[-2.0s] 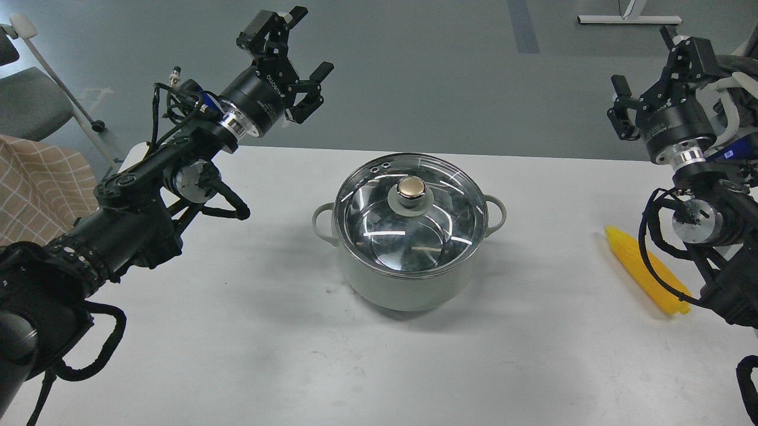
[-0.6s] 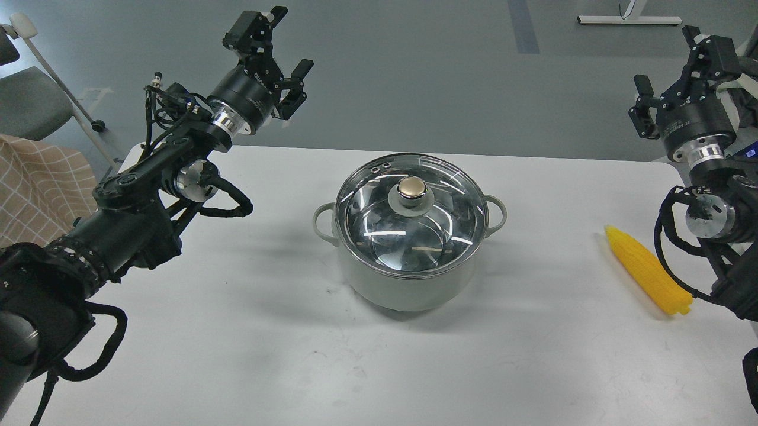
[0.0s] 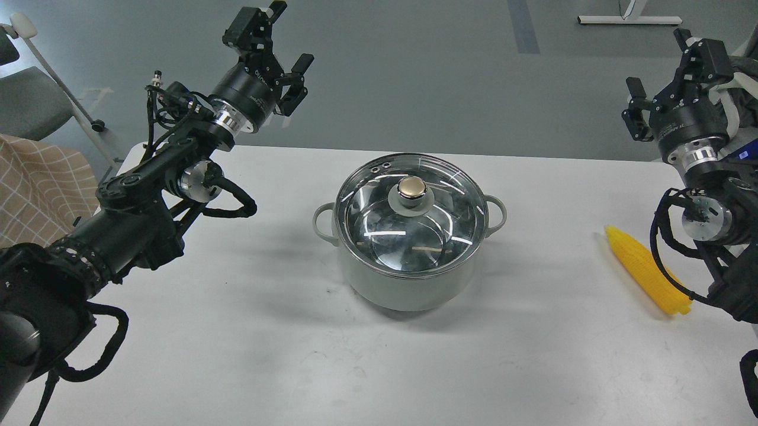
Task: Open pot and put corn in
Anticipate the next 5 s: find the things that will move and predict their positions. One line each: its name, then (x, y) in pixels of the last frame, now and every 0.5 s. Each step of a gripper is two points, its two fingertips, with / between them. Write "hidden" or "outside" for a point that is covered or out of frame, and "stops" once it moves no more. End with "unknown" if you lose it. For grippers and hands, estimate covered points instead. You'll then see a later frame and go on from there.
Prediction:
glass pot lid: (411, 214) (411, 214) (411, 214) (411, 214) (411, 214) (411, 209) (407, 166) (268, 162) (191, 197) (193, 213) (196, 222)
robot's left gripper: (278, 4)/(306, 53) outside/(344, 27) (443, 135)/(414, 95) (446, 182)/(421, 138) (440, 200)/(416, 161) (427, 189)/(426, 187) (428, 138)/(428, 138) (285, 133)/(285, 133) (195, 167)/(195, 167) (193, 187)/(192, 186) (204, 197)/(191, 191)
robot's right gripper: (683, 31)/(635, 76) (679, 34)/(632, 78) (683, 36)/(637, 81) (684, 39)/(638, 83) (687, 40)/(641, 84) (687, 41)/(640, 85) (687, 40)/(641, 84) (688, 40)/(641, 84) (686, 42)/(640, 86) (682, 48)/(636, 92) (682, 50)/(637, 93)

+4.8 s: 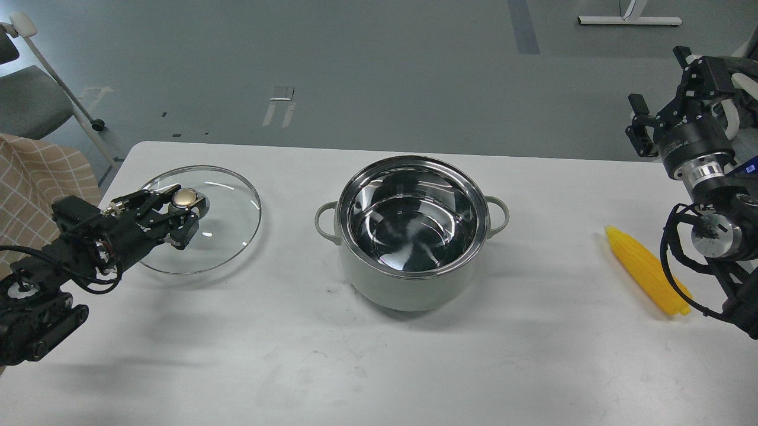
glass pot lid: (194, 220) (199, 224) (201, 225) (203, 228) stops
yellow corn cob: (649, 271) (649, 271) (649, 271) (649, 271) (649, 271) (649, 271) (649, 271) (649, 270) (633, 225) (573, 130) (475, 126)
robot's left gripper: (198, 194)/(192, 191) (210, 200)/(194, 193) (213, 207)/(180, 194) (215, 185)/(178, 172) (221, 20)/(203, 44) outside/(283, 28) outside/(297, 29) stops
robot's right gripper: (682, 50)/(637, 93) (682, 50)/(637, 93) (682, 50)/(637, 93) (682, 50)/(637, 93) (687, 36)/(652, 83) (657, 135)/(690, 145) (665, 231)/(710, 220) (638, 262)/(667, 254) (627, 257)/(632, 255) (585, 123)/(591, 120) (445, 98)/(450, 93)

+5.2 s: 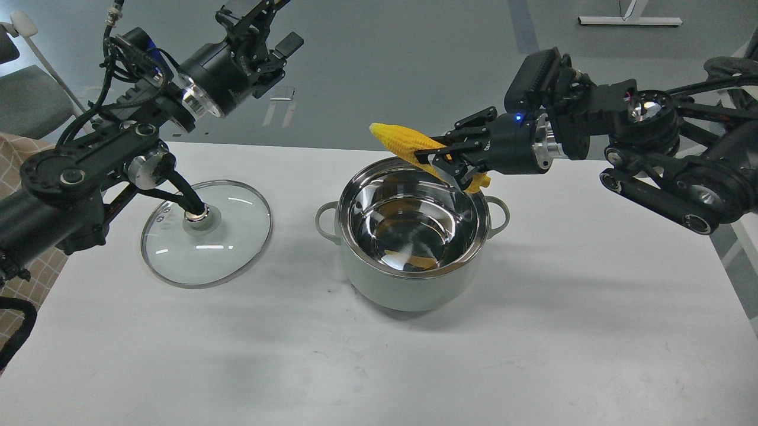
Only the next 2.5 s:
yellow corn cob: (429, 156) (423, 196) (415, 212) (413, 232) stops
robot's left gripper: outside/(297, 33) outside/(294, 33) outside/(290, 33) outside/(286, 32) outside/(285, 33) outside/(277, 32)
robot's right gripper: (422, 148)/(426, 143) (417, 197)/(421, 191) (408, 215)/(415, 204) (402, 228)/(425, 193) (393, 170)/(423, 142) outside

